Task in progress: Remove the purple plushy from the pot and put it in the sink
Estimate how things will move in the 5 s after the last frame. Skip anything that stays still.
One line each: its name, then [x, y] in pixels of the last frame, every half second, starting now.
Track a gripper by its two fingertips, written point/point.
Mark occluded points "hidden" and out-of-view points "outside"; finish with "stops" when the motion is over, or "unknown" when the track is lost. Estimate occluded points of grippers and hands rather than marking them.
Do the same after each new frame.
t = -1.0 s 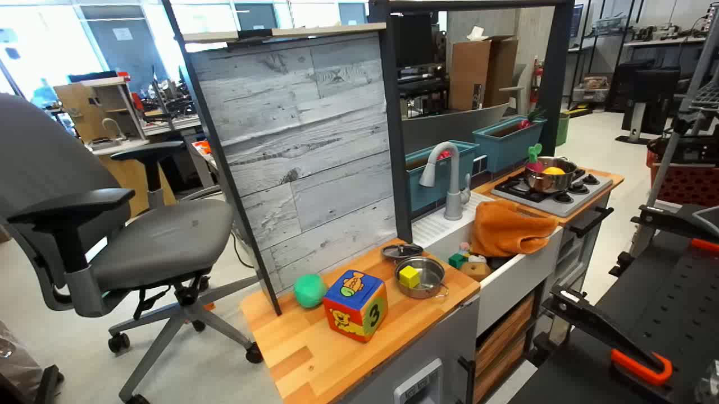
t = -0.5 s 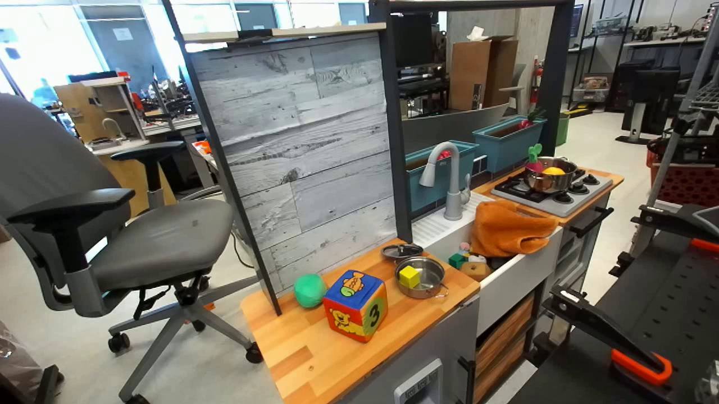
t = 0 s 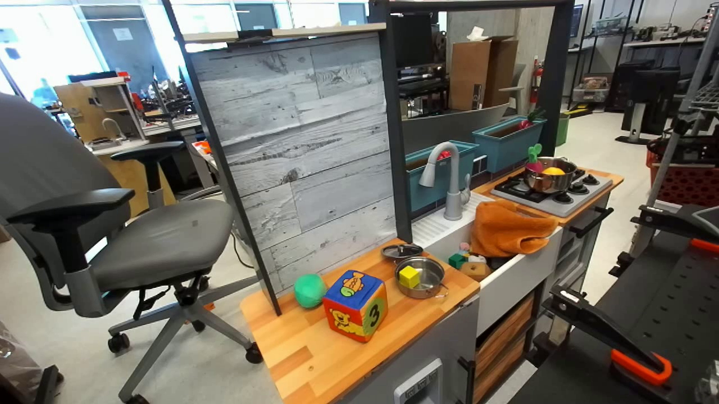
gripper: outside outside outside/[581, 12] [564, 44]/[544, 60] [590, 81]/[570, 98] [593, 103]/[574, 116] [545, 117]/[527, 127] [530, 135]/[512, 143] [541, 140]/[521, 149] [551, 155]/[529, 163] [541, 156]/[527, 161]

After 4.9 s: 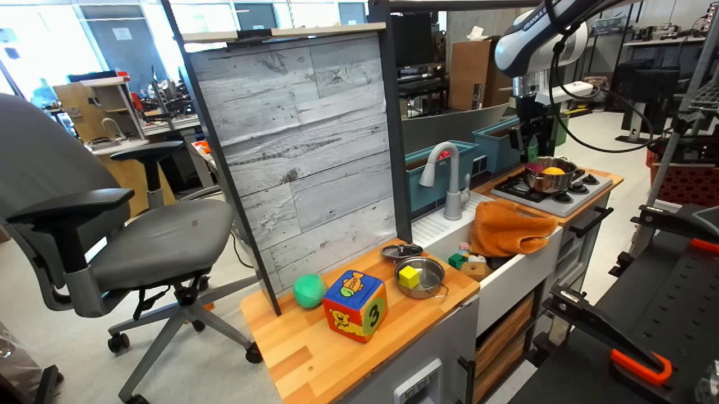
purple radish plushy with green leaves: [535, 166] [536, 166] [542, 154] [530, 142] [512, 139] [514, 144] [516, 144] [502, 145] [506, 161] [516, 204] [518, 214]
gripper: [543, 155]/[526, 162] [538, 159]/[534, 160] [547, 150]/[545, 150] [538, 132]/[536, 133] [511, 131]/[510, 132] [519, 136]/[519, 137] [519, 136]/[519, 137] [502, 134]/[502, 135] [514, 148]/[514, 151] [525, 138]/[522, 152] [560, 133]/[558, 150]

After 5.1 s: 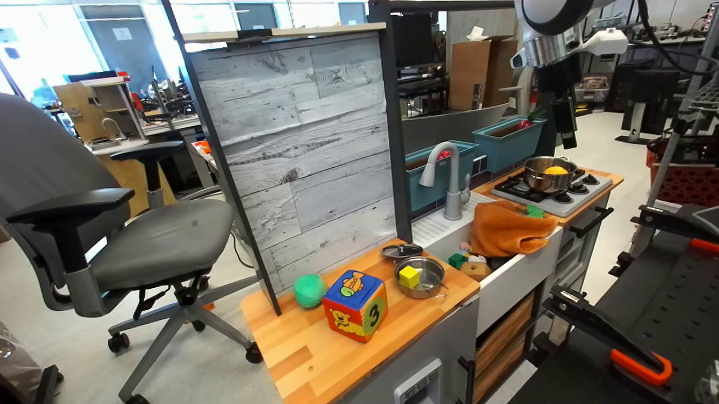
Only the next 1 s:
gripper: [570, 131]/[570, 147] [585, 127]/[585, 141] [584, 127]/[585, 141]

